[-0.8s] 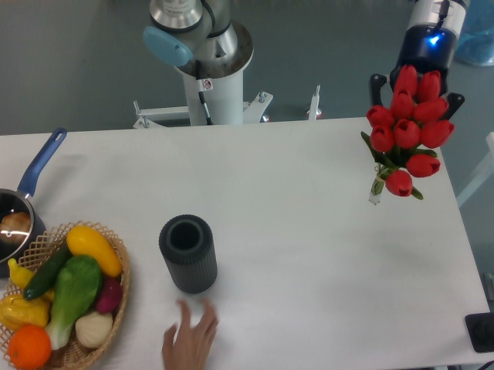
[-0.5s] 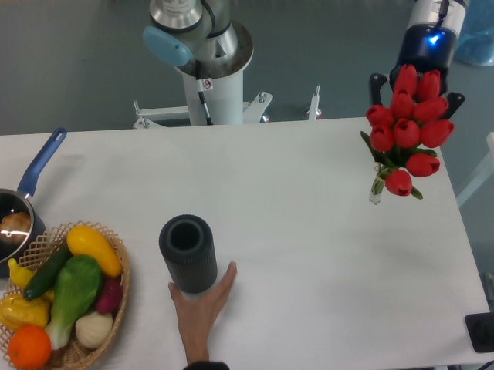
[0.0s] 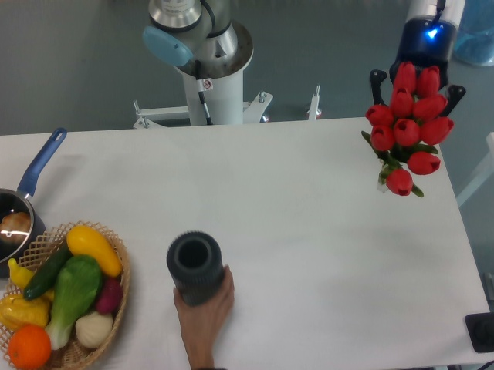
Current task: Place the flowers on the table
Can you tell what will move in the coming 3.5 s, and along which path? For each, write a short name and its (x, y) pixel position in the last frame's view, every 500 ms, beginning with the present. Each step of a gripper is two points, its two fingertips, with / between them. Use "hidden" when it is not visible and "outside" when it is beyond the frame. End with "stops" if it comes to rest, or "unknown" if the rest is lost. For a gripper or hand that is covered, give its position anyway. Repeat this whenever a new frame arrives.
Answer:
red tulip bouquet: (408, 129) (402, 135) (397, 140) (347, 208) (333, 232) (317, 244) (309, 252) (309, 252)
dark ribbed cylindrical vase: (196, 267) (198, 272) (200, 277) stops
gripper: (413, 151)/(385, 145) (417, 137)/(390, 133) (409, 132)/(382, 130) (365, 198)/(341, 190) (350, 219)/(330, 209) (349, 234)/(328, 225) (365, 241)/(324, 224) (393, 221)/(347, 210)

